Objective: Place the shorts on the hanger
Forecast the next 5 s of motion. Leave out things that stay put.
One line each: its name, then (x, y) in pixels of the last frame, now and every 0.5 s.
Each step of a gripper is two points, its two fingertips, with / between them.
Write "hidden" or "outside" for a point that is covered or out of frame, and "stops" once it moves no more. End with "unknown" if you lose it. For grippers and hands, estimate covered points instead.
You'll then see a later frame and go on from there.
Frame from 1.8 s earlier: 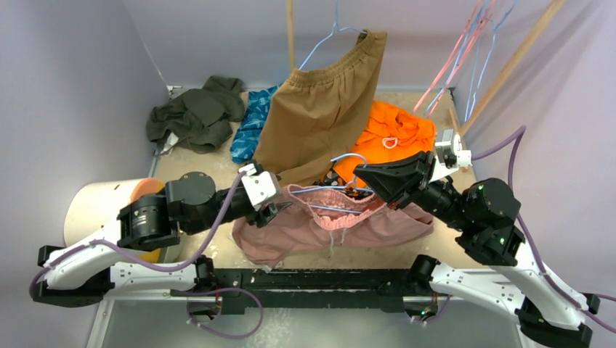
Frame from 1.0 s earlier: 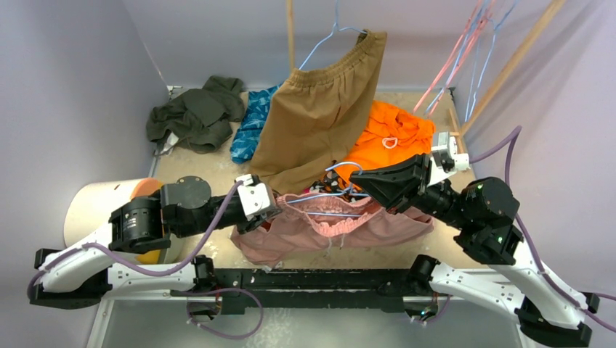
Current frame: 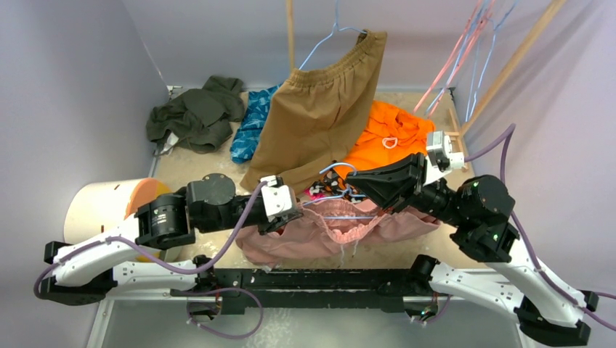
pink shorts: (329, 230) (327, 230) (327, 231) (327, 233) (326, 232) (327, 237) (329, 237) (330, 223) (322, 171) (317, 171) (313, 179)
light blue wire hanger: (341, 201) (339, 202) (335, 201) (336, 201) (335, 200) (337, 206) (338, 211) (341, 191) (347, 140) (341, 128) (347, 139)
robot's left gripper: (301, 202)/(303, 213) (300, 180)/(308, 205) (332, 196)/(335, 210) (326, 190)/(329, 201) (331, 203)/(331, 204) (334, 208)/(335, 210) (333, 211)/(334, 213) (305, 161)/(314, 186) (155, 128)/(174, 155) (168, 125)/(192, 148) (169, 126)/(192, 147)
robot's right gripper: (345, 175)/(345, 175) (343, 174)/(343, 174) (339, 173)/(339, 173) (340, 177)/(340, 177) (340, 176)/(340, 176) (337, 195)/(342, 178) (337, 201)/(338, 196) (339, 178)/(339, 178) (358, 108)/(358, 108) (344, 115)/(344, 115) (362, 101)/(362, 101)

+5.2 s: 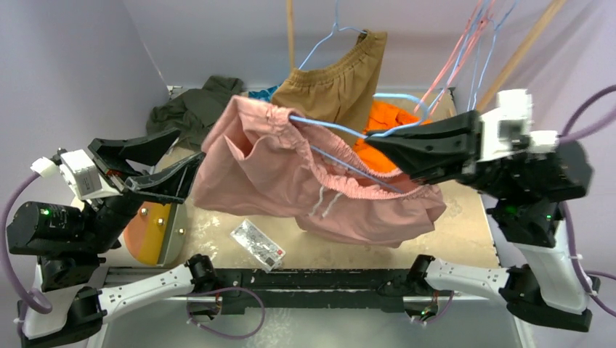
pink shorts: (311, 176) (327, 185) (328, 176) (335, 197) (339, 218) (340, 227) (339, 234) (341, 239) (340, 240) (339, 239) (342, 234)
light blue wire hanger: (366, 152) (339, 136) (370, 140) (359, 156) (346, 177) (344, 190) (344, 201) (346, 206) (345, 207) (346, 207) (356, 199)
robot's left gripper: (180, 128)/(204, 149) (200, 131)/(222, 152) (188, 131)/(209, 153) (191, 133)/(212, 156) (248, 144)/(264, 171) (313, 163)/(320, 189) (326, 172)/(329, 200) (333, 197)/(333, 200) (331, 202)/(330, 204) (331, 202)/(331, 203) (328, 184)/(330, 208)
robot's right gripper: (361, 131)/(361, 131) (337, 119)/(337, 119) (373, 121)/(373, 121) (353, 135)/(353, 135) (337, 165)/(337, 165) (341, 175)/(341, 175) (337, 187)/(337, 187) (345, 193)/(345, 193) (337, 200)/(338, 189) (341, 204)/(342, 193) (345, 195)/(345, 195)

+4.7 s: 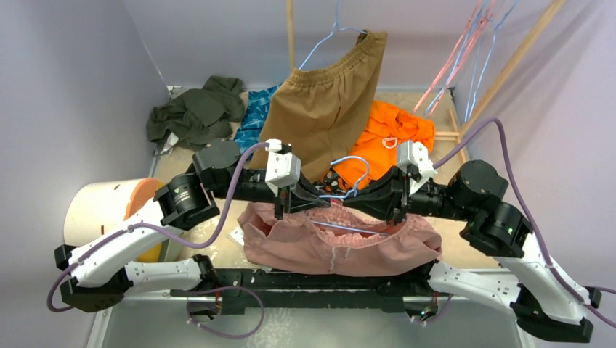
pink shorts: (339, 239) (344, 229) (351, 223) (355, 208) (369, 164) (382, 142) (393, 164) (388, 165) (386, 163) (398, 165) (414, 161)
light blue wire hanger: (346, 208) (365, 192) (385, 176) (390, 154) (415, 114) (432, 85) (426, 105) (413, 105) (412, 102) (439, 110) (466, 109)
robot's left gripper: (331, 201)/(330, 203) (305, 169)/(313, 198) (264, 157)/(280, 184) (275, 168)/(292, 190) (265, 166)/(284, 187) (261, 166)/(281, 185) (257, 164)/(278, 182) (266, 167)/(286, 184) (269, 175)/(288, 192) (302, 160)/(320, 174) (349, 143)/(365, 153)
robot's right gripper: (342, 198)/(342, 198) (358, 182)/(358, 182) (381, 165)/(381, 165) (385, 140)/(385, 140) (411, 82)/(411, 82) (416, 77)/(416, 77) (442, 93)/(442, 93) (458, 73)/(458, 73) (382, 93)/(382, 93) (439, 93)/(439, 93) (468, 94)/(468, 94)

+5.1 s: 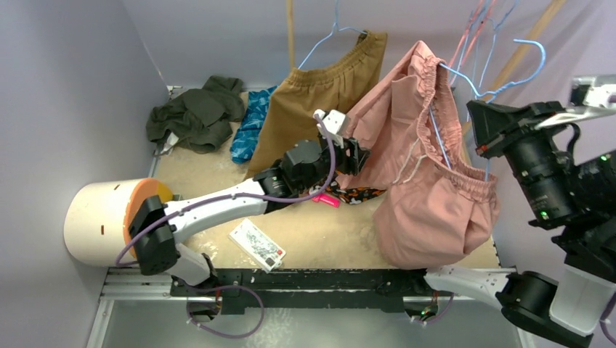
pink shorts: (419, 162) (439, 168) (433, 175) (420, 182) (409, 187) (405, 187) (404, 186) (402, 187) (405, 187) (402, 186) (396, 186)
light blue wire hanger: (471, 111) (491, 116) (474, 126) (447, 138) (423, 147) (416, 147) (415, 147) (416, 148) (420, 147) (416, 142) (401, 136)
robot's left gripper: (354, 141)/(370, 150) (390, 133)/(404, 138) (375, 167)/(392, 172) (346, 152)/(365, 155) (351, 153)/(369, 153) (373, 161)/(389, 164) (379, 165)/(393, 166) (379, 172)/(379, 173) (373, 173)/(387, 175) (335, 161)/(356, 164) (263, 158)/(289, 157)
robot's right gripper: (472, 97)/(472, 97) (504, 104)/(504, 104) (447, 119)/(447, 119) (446, 127)/(446, 127) (421, 129)/(421, 129) (412, 130)/(412, 130) (409, 130)/(409, 130) (414, 132)/(414, 132) (416, 132)/(416, 132) (420, 130)/(420, 130) (389, 116)/(389, 116)

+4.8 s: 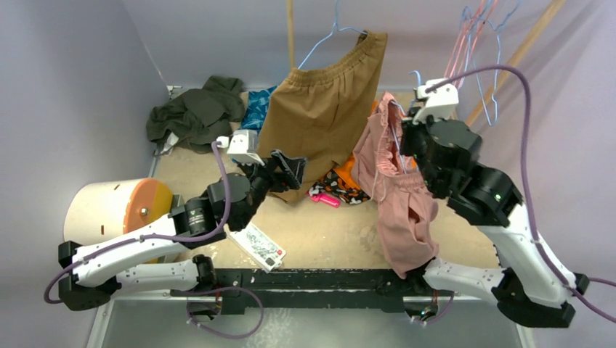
pink shorts: (398, 185) (393, 190) (390, 199) (390, 209) (389, 209) (393, 213) (399, 214) stops
light blue wire hanger: (407, 134) (389, 142) (382, 157) (381, 174) (380, 175) (383, 177) stops
robot's left gripper: (280, 156)/(305, 157) (263, 153)/(288, 157) (338, 144)/(352, 173) (357, 138)/(365, 167) (363, 136)/(370, 155) (368, 142)/(370, 146) (368, 151)/(368, 153) (367, 150)/(368, 152) (366, 152)/(367, 154) stops
robot's right gripper: (403, 119)/(403, 119) (379, 119)/(379, 119) (381, 147)/(381, 147) (379, 158)/(379, 158) (377, 160)/(377, 160) (376, 161)/(376, 161) (374, 168)/(384, 156) (377, 157)/(382, 152) (373, 153)/(375, 151) (369, 154)/(373, 151) (367, 158)/(372, 153)

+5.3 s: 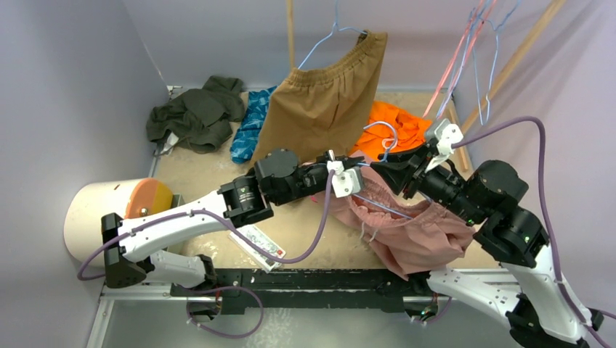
pink shorts: (398, 215) (396, 217) (391, 211) (389, 191) (388, 171) (389, 143) (392, 125) (395, 117) (395, 114) stops
light blue wire hanger: (380, 182) (377, 185) (385, 176) (404, 142) (411, 105) (415, 80) (423, 66) (424, 57) (420, 50) (419, 45) (419, 45)
robot's left gripper: (365, 159)/(366, 161) (363, 163)/(364, 164) (357, 156)/(361, 169) (301, 143)/(317, 171) (283, 162)/(301, 186) (280, 176)/(297, 197) (275, 180)/(293, 200) stops
robot's right gripper: (370, 160)/(376, 154) (369, 165)/(371, 163) (371, 164)/(371, 164) (401, 132)/(401, 132) (406, 90)/(406, 90) (418, 57)/(418, 57) (424, 43)/(424, 43) (422, 38)/(422, 38) (422, 30)/(422, 30) (419, 26)/(419, 26) (418, 24)/(418, 24)

